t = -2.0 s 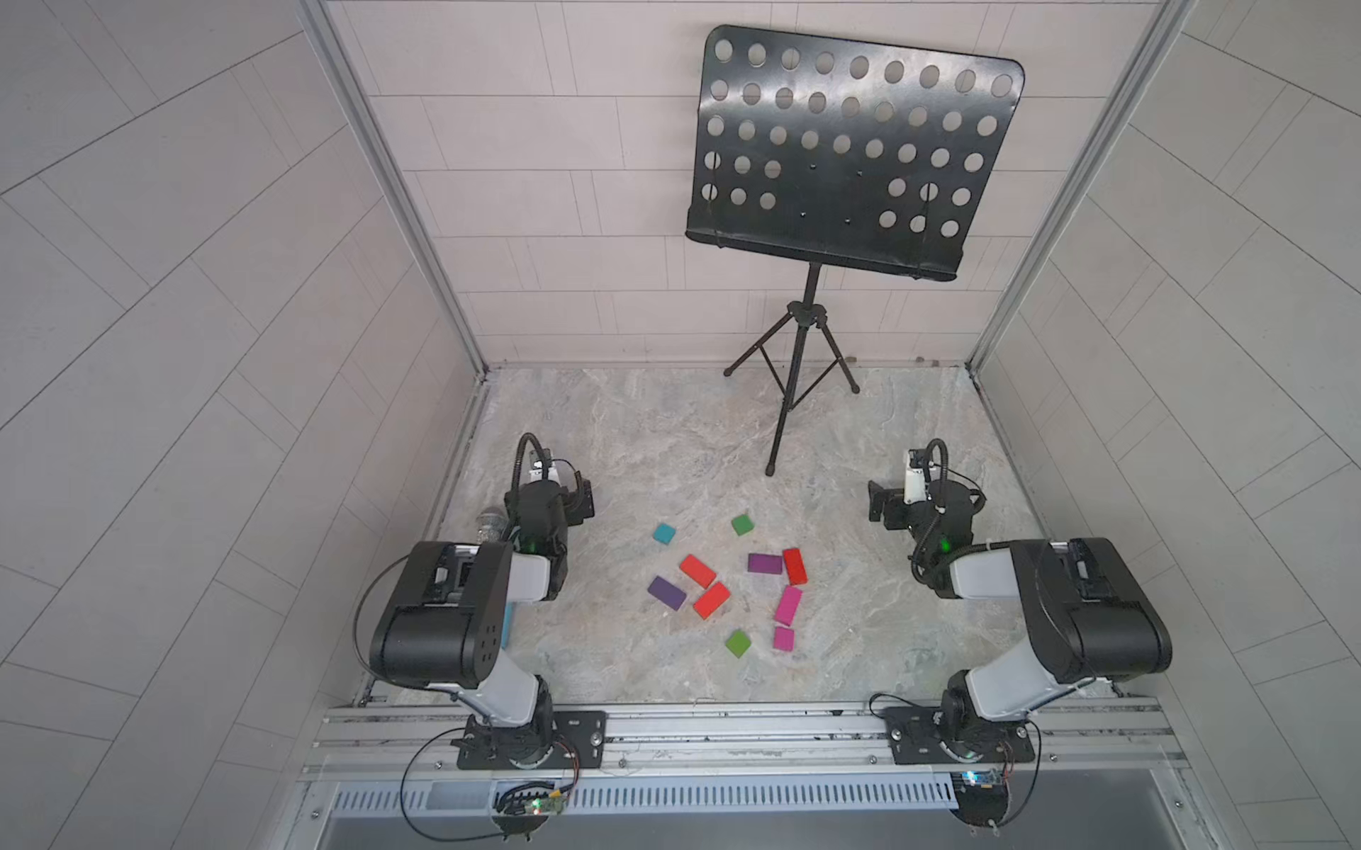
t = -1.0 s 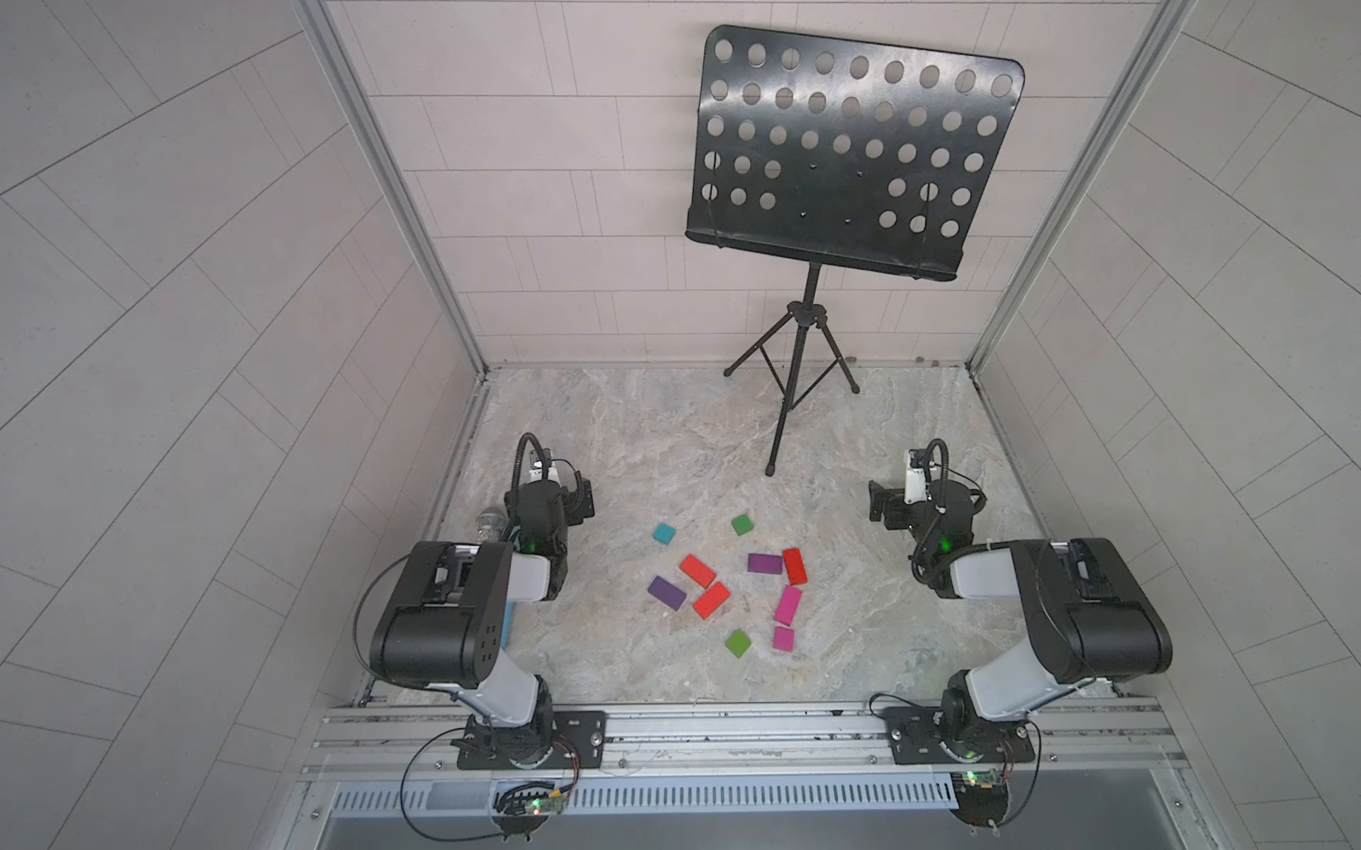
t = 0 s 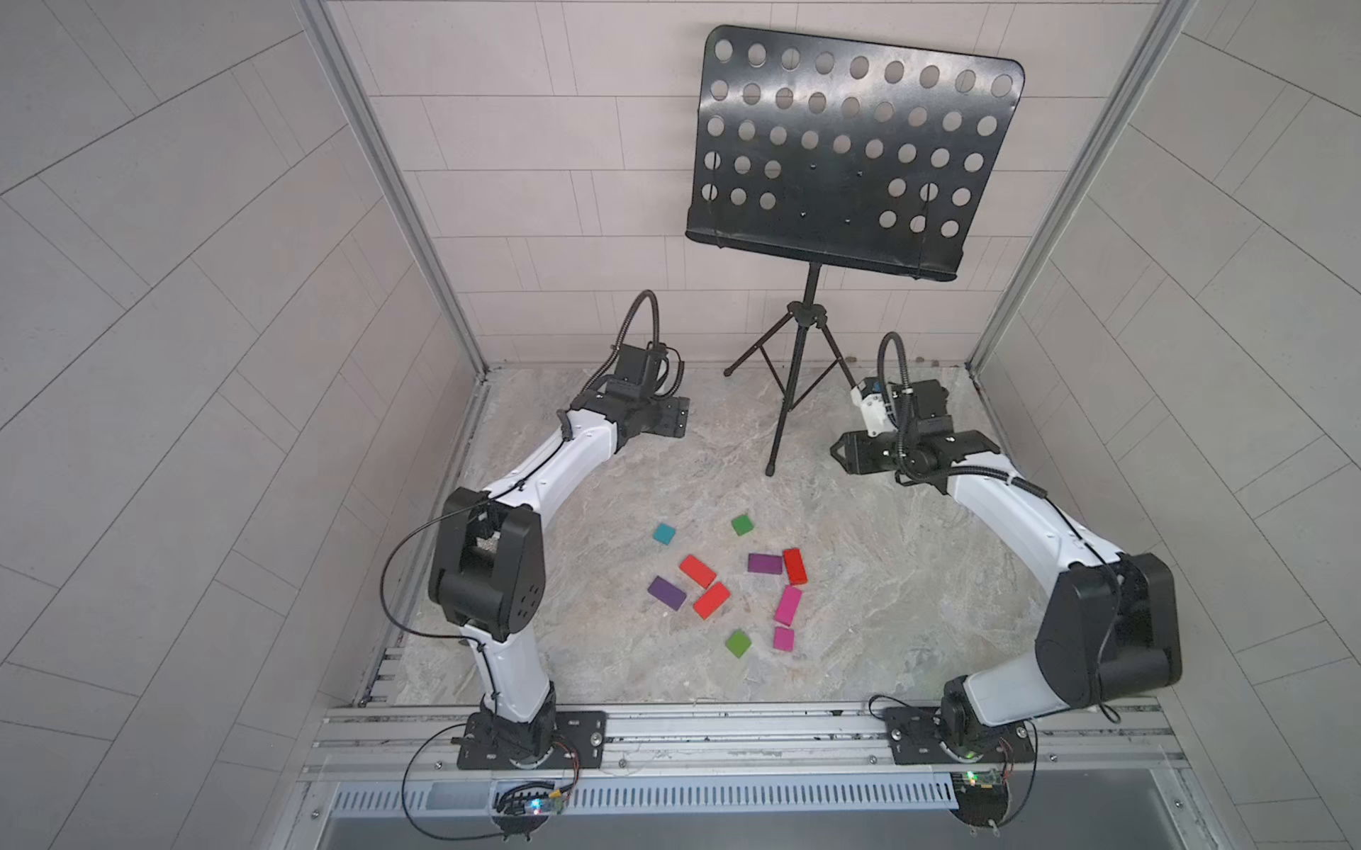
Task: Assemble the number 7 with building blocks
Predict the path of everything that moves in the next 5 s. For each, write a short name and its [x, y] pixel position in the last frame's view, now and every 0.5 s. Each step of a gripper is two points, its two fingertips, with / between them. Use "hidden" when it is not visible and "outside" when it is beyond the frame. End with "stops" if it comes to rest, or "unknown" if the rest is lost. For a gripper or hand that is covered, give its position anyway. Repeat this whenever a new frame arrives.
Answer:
left gripper: [649, 431]/[680, 438] [680, 499]/[712, 510] [707, 528]/[740, 535] [723, 527]/[758, 530] [723, 525]/[761, 528] [725, 527]/[759, 529] [732, 523]/[759, 526] [732, 523]/[758, 523] [737, 513]/[762, 513] [746, 501]/[771, 501] [744, 506]/[771, 506]
right gripper: [831, 450]/[853, 472] [821, 516]/[844, 527] [839, 519]/[863, 528] [849, 527]/[873, 538] [852, 534]/[876, 547] [855, 535]/[878, 548] [855, 535]/[878, 548] [855, 535]/[878, 548] [853, 533]/[877, 546] [849, 528]/[872, 541] [842, 532]/[866, 543]

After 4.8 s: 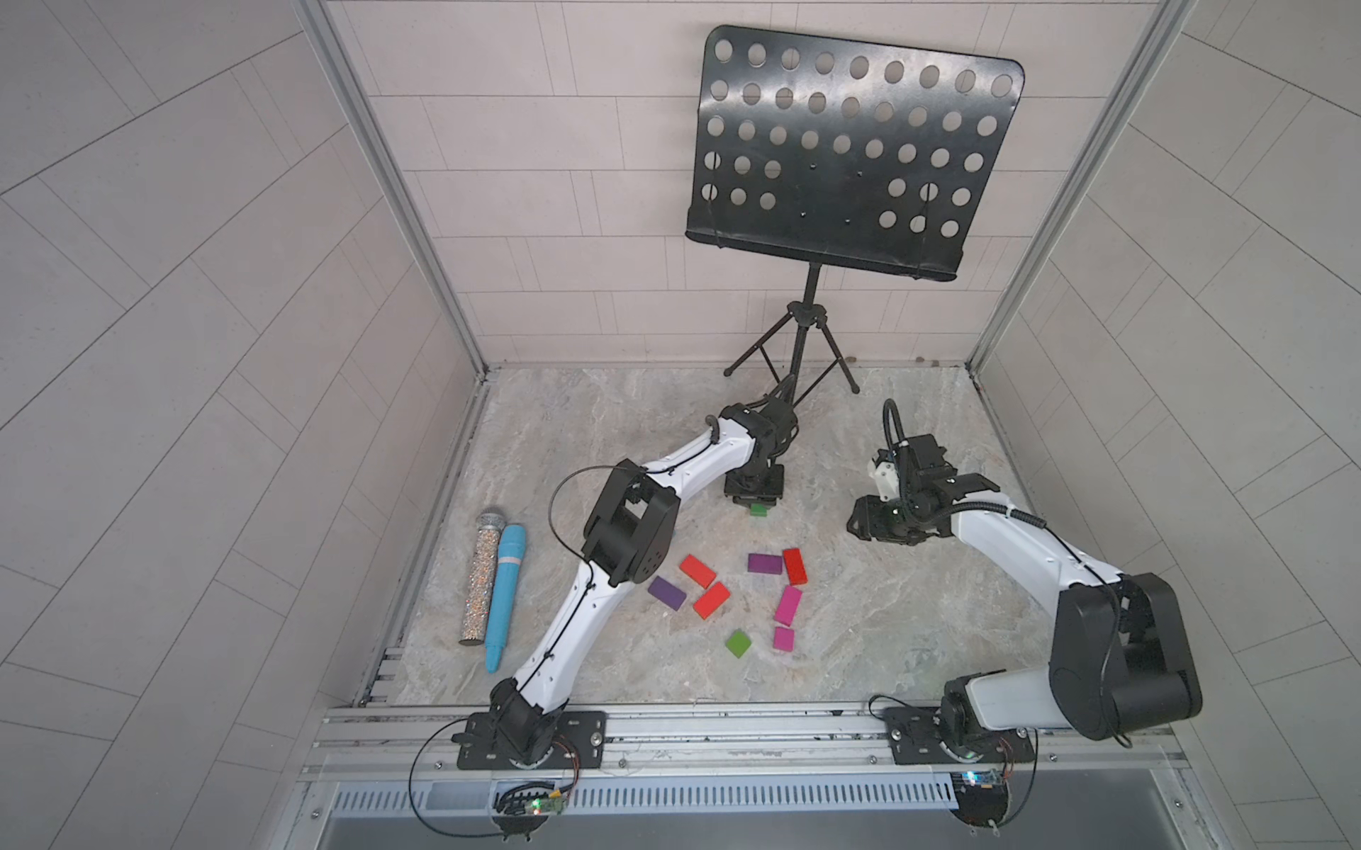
red rectangular block: [793, 565] [793, 565] [793, 565] [793, 565] [794, 565] [797, 565] [800, 533] [800, 520] stops
left gripper: [744, 506]/[770, 506] [744, 506]/[772, 506] [722, 496]/[754, 493] [673, 480]/[709, 470] [649, 478]/[686, 466] [651, 480]/[687, 467] [655, 478]/[691, 465] [667, 483]/[700, 469] [678, 487]/[709, 472] [683, 494]/[712, 480] [697, 501]/[726, 488]
right gripper: [846, 527]/[870, 540] [836, 539]/[860, 549] [817, 551]/[843, 558] [794, 561]/[820, 562] [784, 567]/[812, 562] [785, 567]/[810, 563] [787, 535]/[812, 529] [790, 526]/[811, 514] [794, 516]/[809, 499] [790, 520]/[802, 501] [791, 507]/[808, 490]

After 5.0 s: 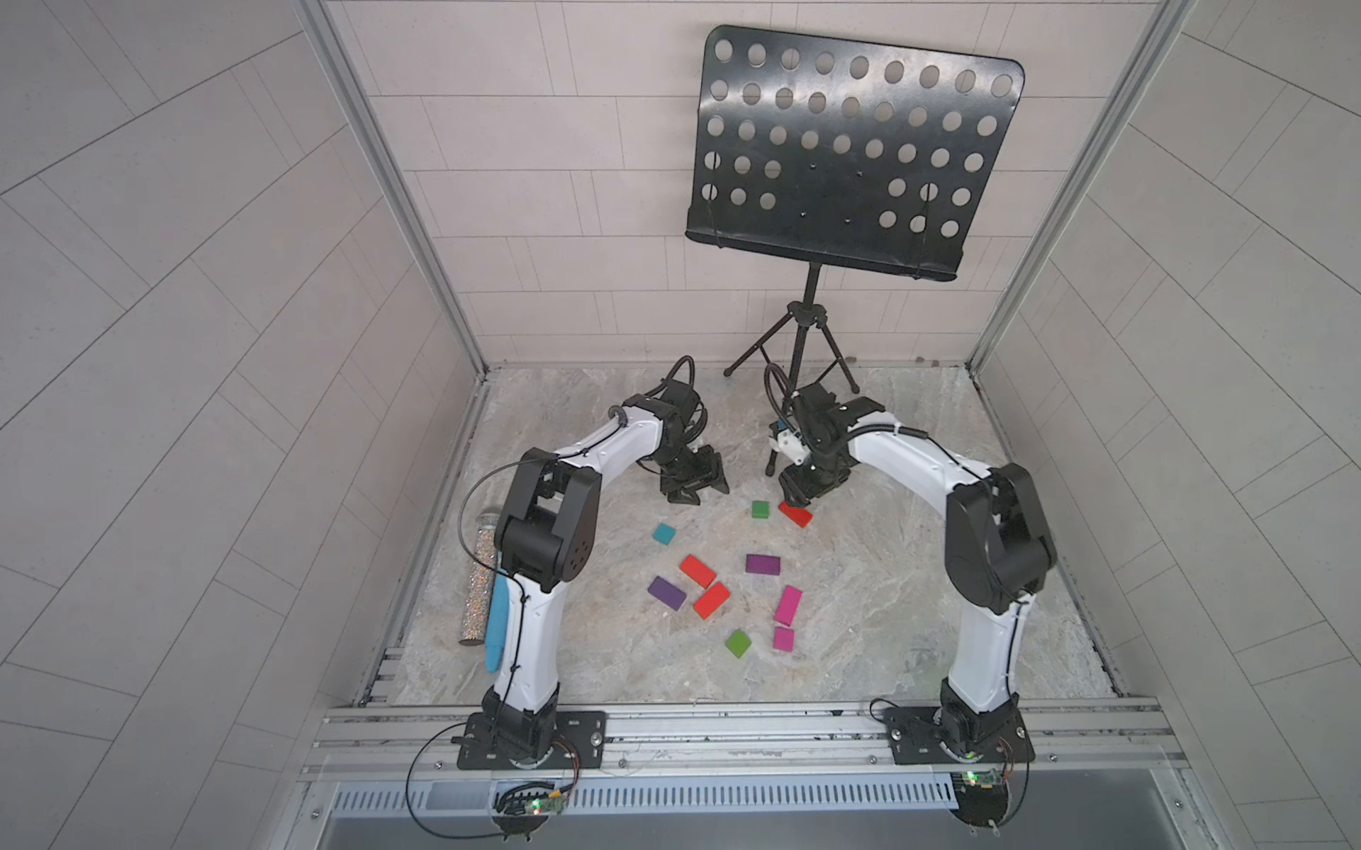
left gripper: [698, 501]/[727, 489] [721, 510]/[744, 500] [736, 516]/[754, 508] [741, 518]/[757, 509] [745, 515]/[761, 507] [748, 513]/[765, 506] [752, 511]/[769, 504] [744, 504]/[762, 495] [723, 498]/[743, 486] [714, 501]/[735, 490] [711, 504]/[731, 493]
right gripper: [791, 506]/[808, 489] [801, 509]/[819, 514] [805, 511]/[823, 526] [802, 511]/[819, 525] [799, 509]/[815, 523] [796, 506]/[811, 519] [796, 503]/[814, 516] [796, 499]/[814, 507] [790, 506]/[806, 496] stops

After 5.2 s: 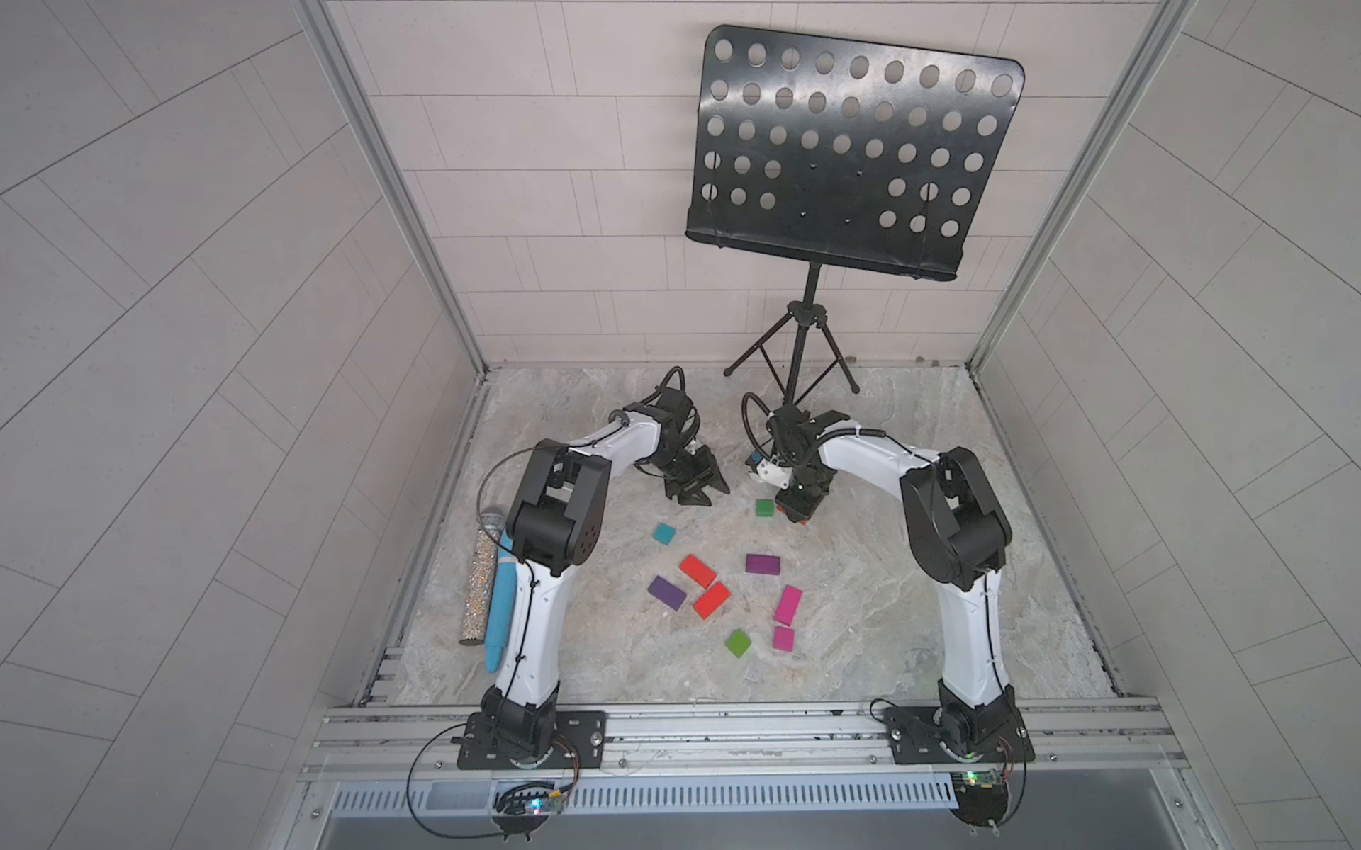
left gripper: [710, 504]/[729, 493] [712, 504]/[732, 493] [712, 506]/[732, 495] [712, 505]/[732, 495] [712, 504]/[732, 493] [730, 509]/[747, 499] [742, 513]/[757, 504] [743, 514]/[758, 505] stops
right gripper: [789, 516]/[800, 497] [793, 521]/[802, 501] [789, 519]/[797, 500] [788, 521]/[797, 501] [787, 523]/[797, 501] [801, 514]/[814, 512] [809, 509]/[823, 520] [805, 510]/[818, 522] [799, 508]/[811, 519] stops

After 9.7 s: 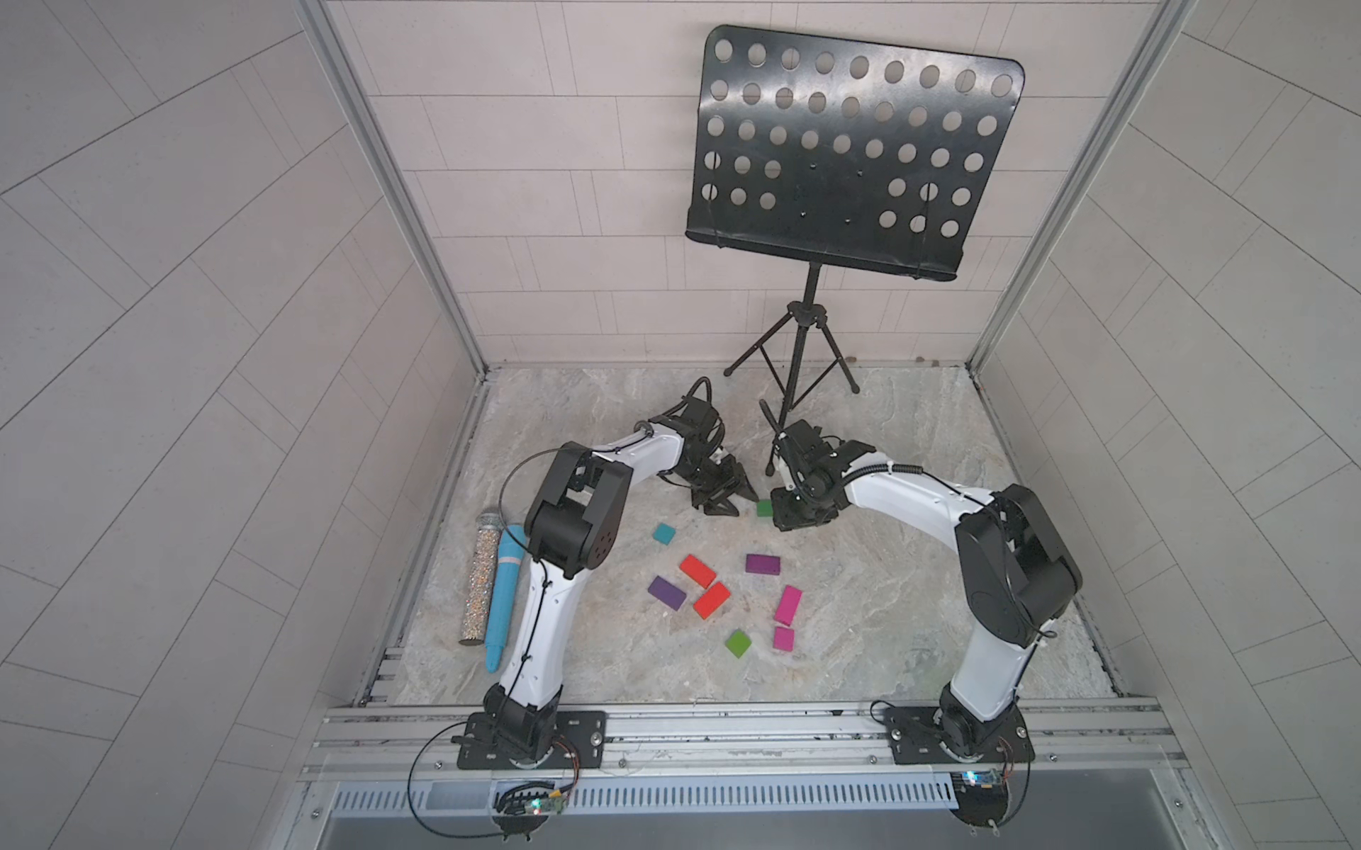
left gripper: [740, 514]/[759, 499] [727, 512]/[746, 497] [713, 509]/[733, 494] [708, 508]/[727, 493] [707, 508]/[726, 492] [706, 508]/[725, 491] [701, 508]/[720, 491] [685, 510]/[704, 493] [665, 519]/[684, 500] stops
right gripper: [774, 523]/[787, 529] [762, 525]/[775, 530] [749, 526]/[764, 531] [744, 526]/[759, 530] [743, 523]/[758, 527] [742, 521]/[757, 525] [749, 534]/[765, 535] [757, 557]/[774, 546] [759, 576]/[766, 551] [760, 578]/[766, 552] [768, 563]/[775, 543]

